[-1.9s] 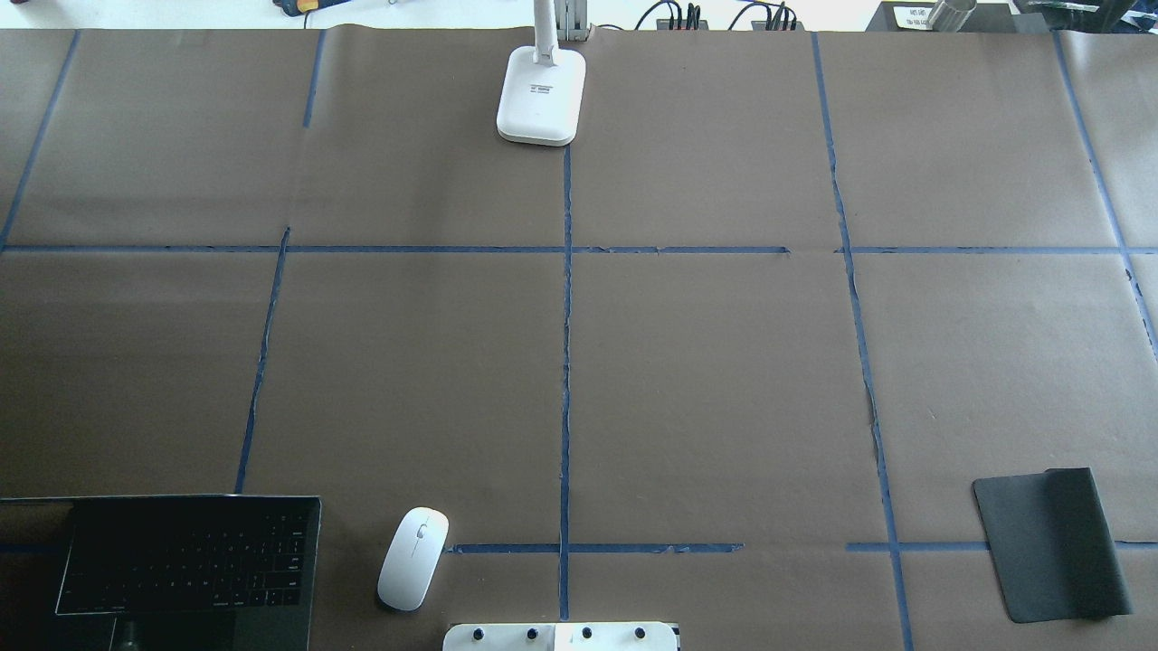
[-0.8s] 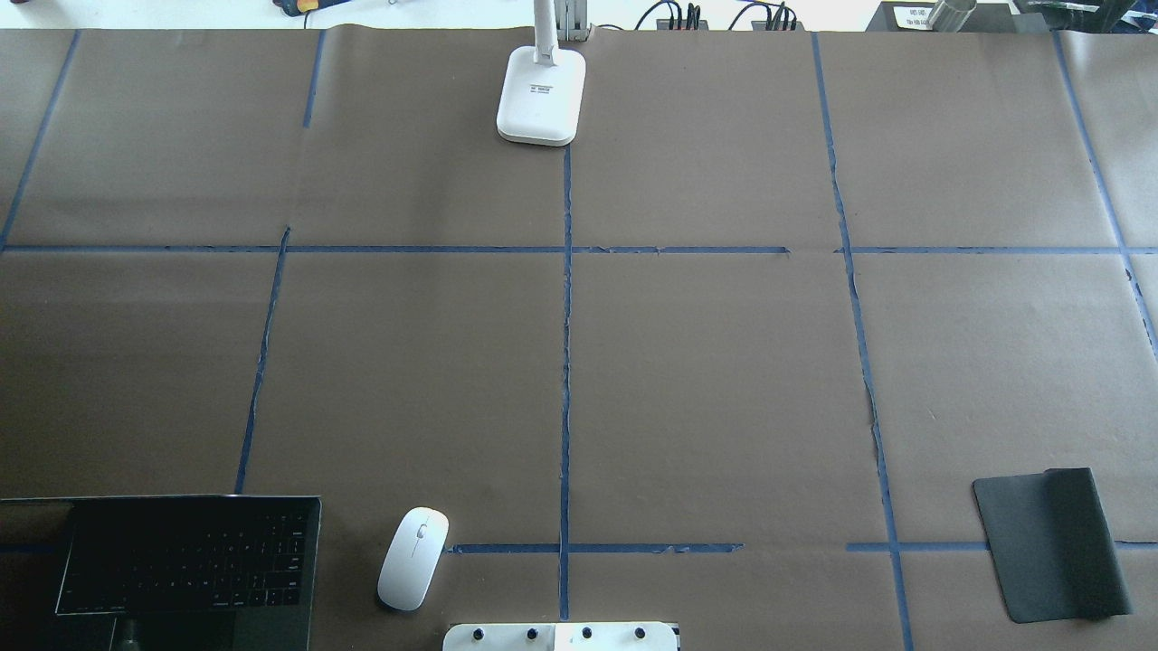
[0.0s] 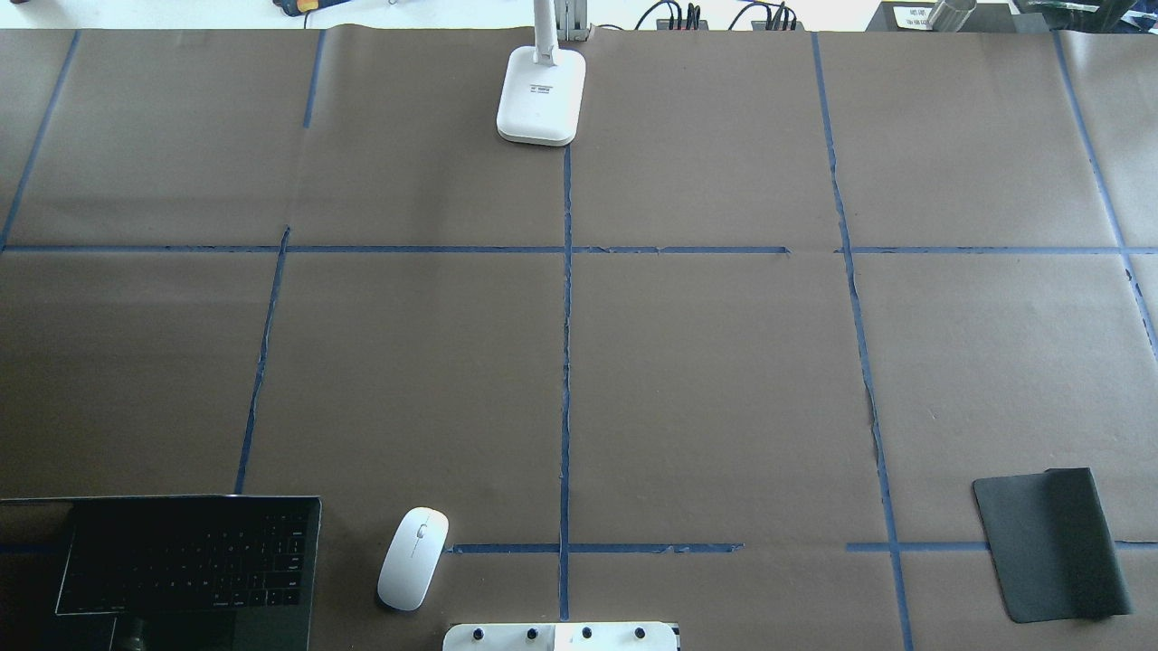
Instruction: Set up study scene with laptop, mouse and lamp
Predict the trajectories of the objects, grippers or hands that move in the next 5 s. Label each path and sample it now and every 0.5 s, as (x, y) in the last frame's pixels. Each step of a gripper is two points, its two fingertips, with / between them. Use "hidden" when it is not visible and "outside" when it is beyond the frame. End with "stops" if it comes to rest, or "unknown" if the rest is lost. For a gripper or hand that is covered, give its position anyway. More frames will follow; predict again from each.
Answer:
robot's left gripper: outside outside outside outside outside (10, 484)/(79, 395) (26, 503)/(88, 412) (33, 527)/(90, 434) (44, 559)/(102, 467) (53, 581)/(112, 490) (81, 531)/(91, 513)

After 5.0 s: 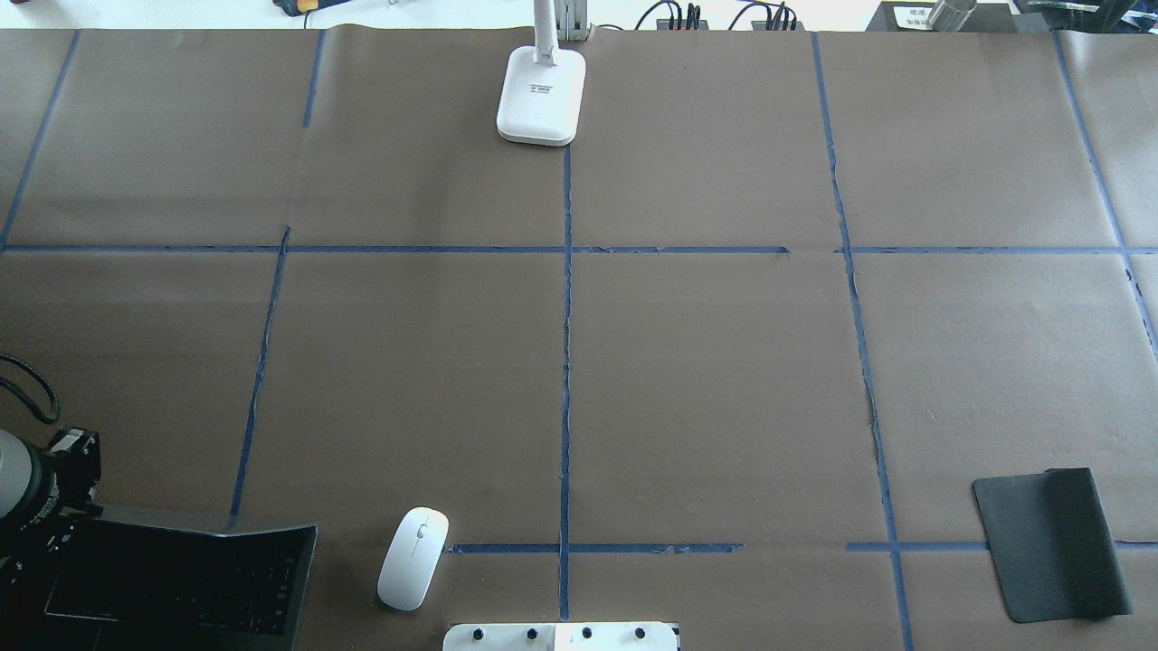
grey open laptop: (163, 595) (145, 548) (180, 446) (218, 348) (269, 285) (356, 246) (448, 258) (510, 264) (530, 263) stops
robot's left gripper: (79, 524)/(87, 509) (38, 441)/(40, 436) (71, 330)/(72, 325) (126, 241)/(128, 237) (209, 178)/(210, 173) (303, 140)/(304, 136) (420, 157)/(420, 153) (504, 168)/(504, 164) (521, 165)/(520, 162) (521, 168)/(520, 157) (516, 180)/(514, 113)

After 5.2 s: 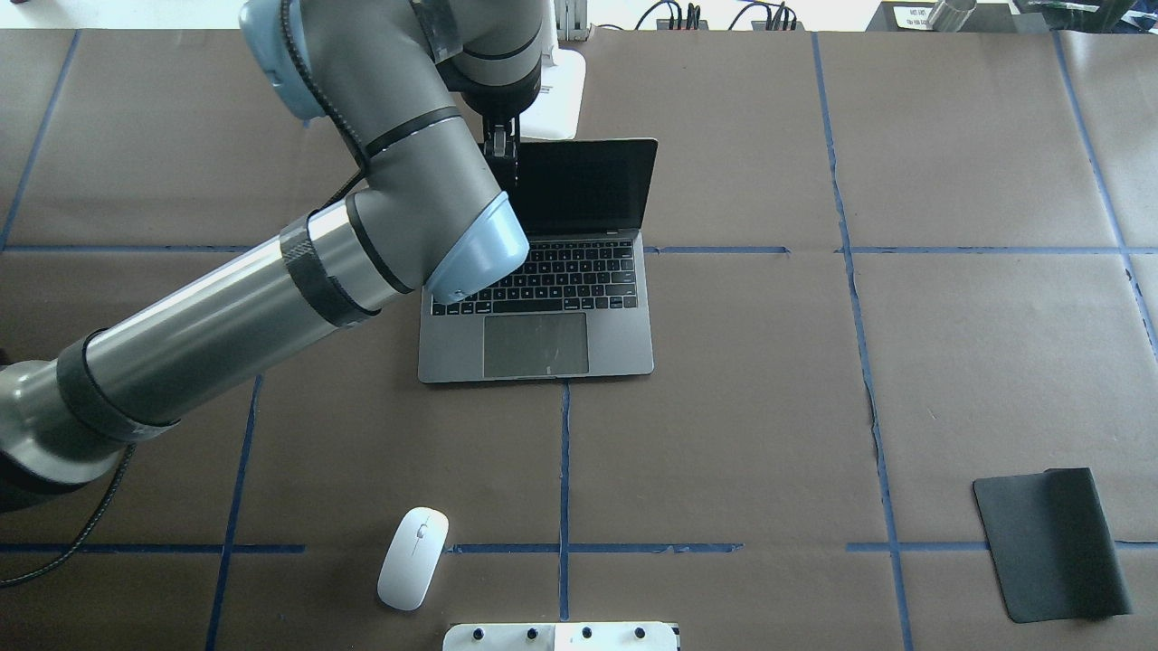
black mouse pad: (1051, 546) (1051, 546) (1051, 546) (1051, 546) (1051, 546) (1051, 546) (1051, 546) (1051, 546) (1051, 546) (1055, 546) (1004, 523)
robot's left gripper: (503, 175)/(504, 101) (403, 197)/(437, 121) (285, 250)/(354, 191) (187, 302)/(280, 261) (137, 329)/(241, 296) (150, 354)/(254, 323) (156, 359)/(260, 328) stops
robot's right gripper: outside outside outside (1085, 271)/(1154, 287) (1012, 359)/(1077, 375) (1047, 458)/(1115, 470) (1059, 512)/(1127, 517) (1072, 531)/(1136, 533) (1075, 531)/(1117, 533) (1098, 534)/(1099, 534) (1062, 517)/(1063, 517)

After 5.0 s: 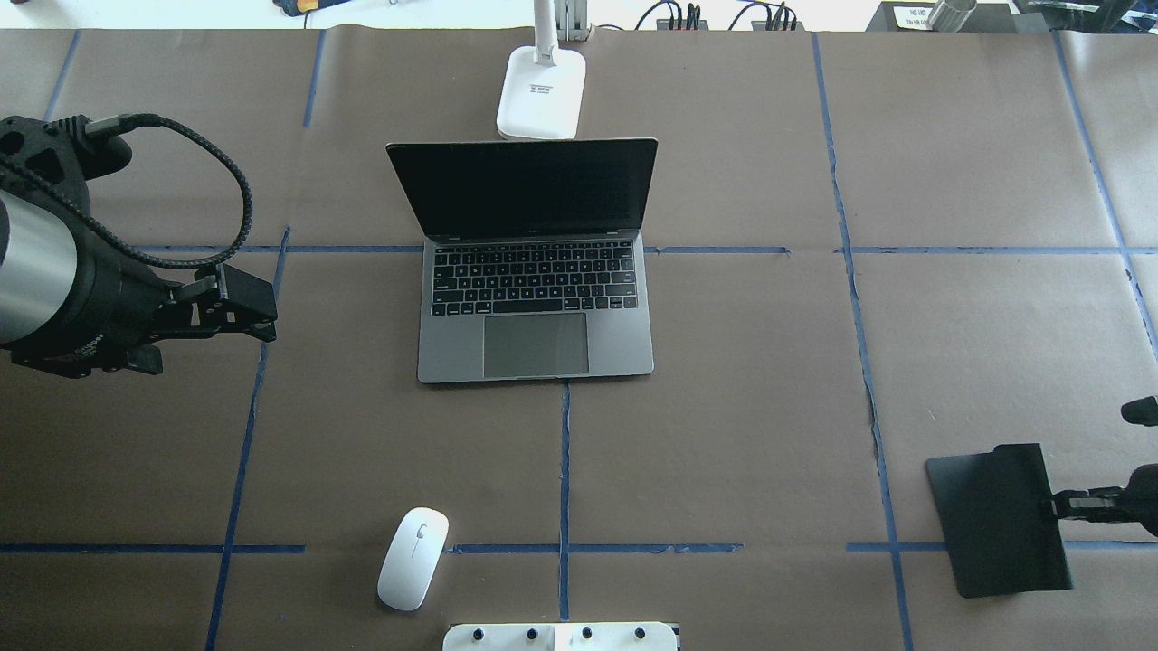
black mouse pad: (999, 521) (873, 445) (758, 375) (711, 332) (719, 311) (724, 297) stops
robot's left gripper: (163, 360)/(267, 330) (165, 359)/(268, 330) (165, 359)/(269, 330) (167, 358)/(271, 328) (170, 356)/(273, 326) (174, 355)/(277, 325) (235, 393)/(334, 371) (289, 491)/(379, 485) (358, 529)/(435, 532) (370, 551)/(443, 556) (370, 553)/(442, 559)
robot's right gripper: (1050, 511)/(1051, 511) (922, 436)/(923, 436) (776, 358)/(777, 358) (752, 315)/(753, 315) (763, 289)/(764, 289) (745, 279)/(772, 279) (761, 240)/(820, 246) (814, 208)/(879, 213) (923, 189)/(1000, 181) (964, 206)/(1044, 196) (972, 214)/(1053, 205)

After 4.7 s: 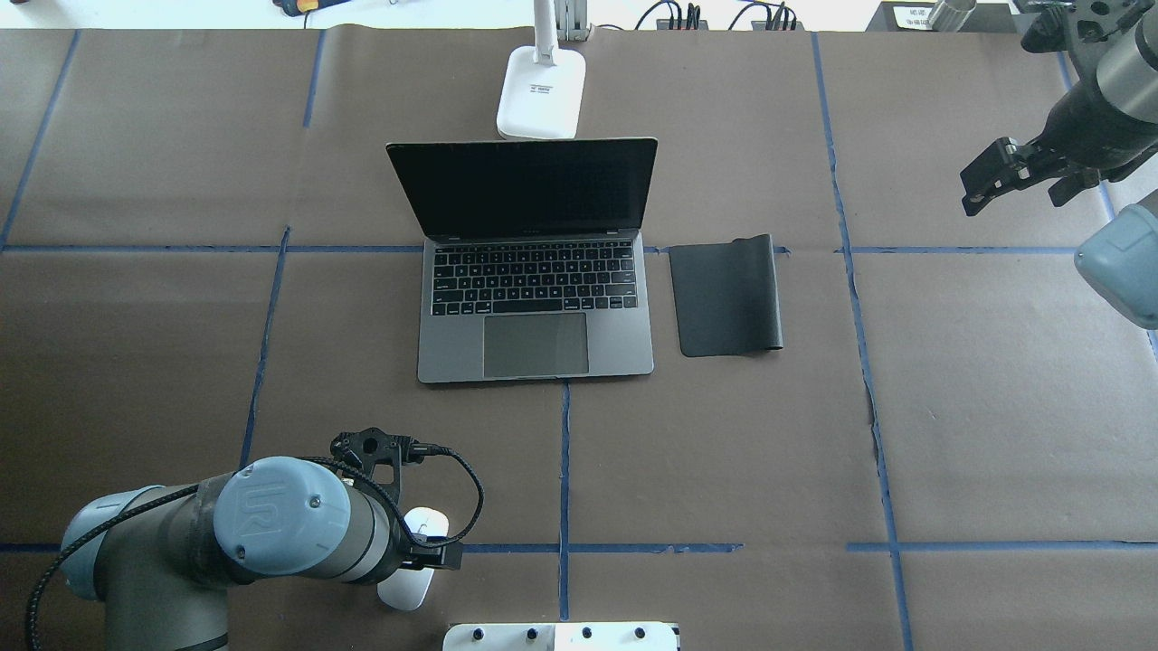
white computer mouse: (413, 559) (413, 559) (413, 559) (413, 559) (417, 557) (418, 537) (459, 468) (567, 382) (663, 317) (704, 286) (712, 282)
robot's left gripper: (370, 552)/(443, 558) (372, 553)/(444, 558) (382, 553)/(454, 559) (386, 555)/(458, 561) (399, 554)/(448, 558) (398, 538)/(446, 541) (427, 470)/(479, 470) (550, 381)/(599, 380) (648, 311)/(695, 308) (685, 282)/(730, 279) (689, 279)/(733, 275)
robot's right gripper: (969, 210)/(1049, 201) (973, 215)/(1054, 206) (974, 216)/(1055, 206) (975, 215)/(1056, 206) (976, 213)/(1057, 204) (979, 210)/(1060, 201) (984, 208)/(1066, 199) (1085, 221)/outside outside outside outside

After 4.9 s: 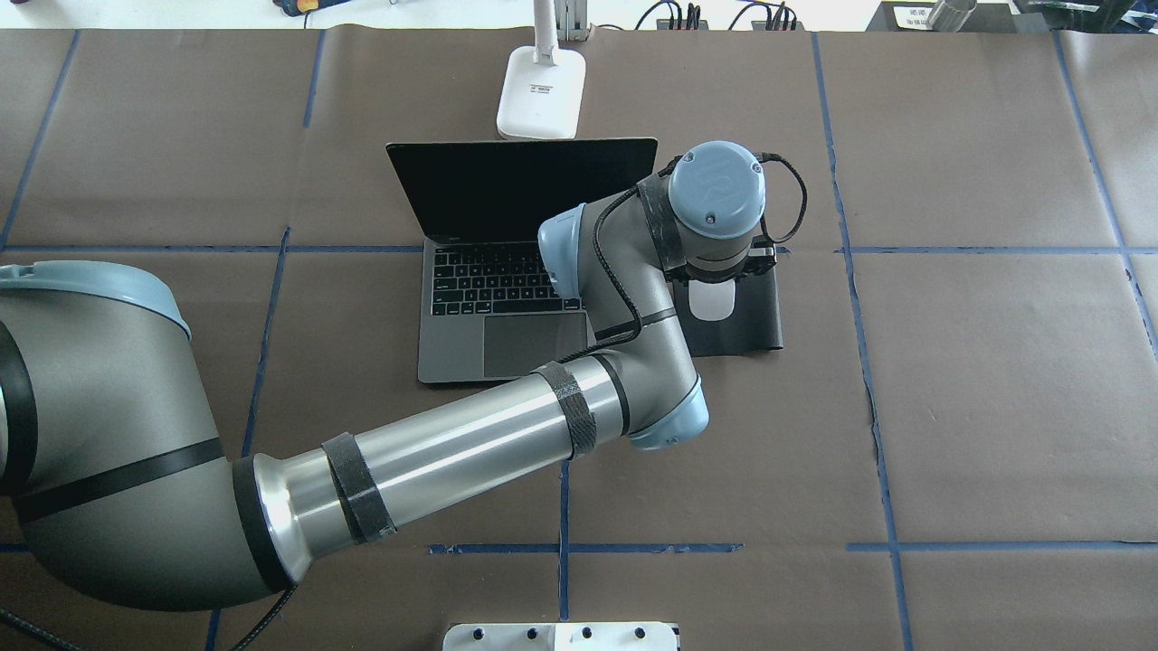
robot's left gripper: (689, 279)/(733, 275) (693, 278)/(737, 273) (688, 278)/(752, 267) (679, 258)/(748, 243) (563, 285)/(633, 272) (406, 326)/(482, 321) (211, 305)/(288, 310) outside/(41, 275) outside outside outside

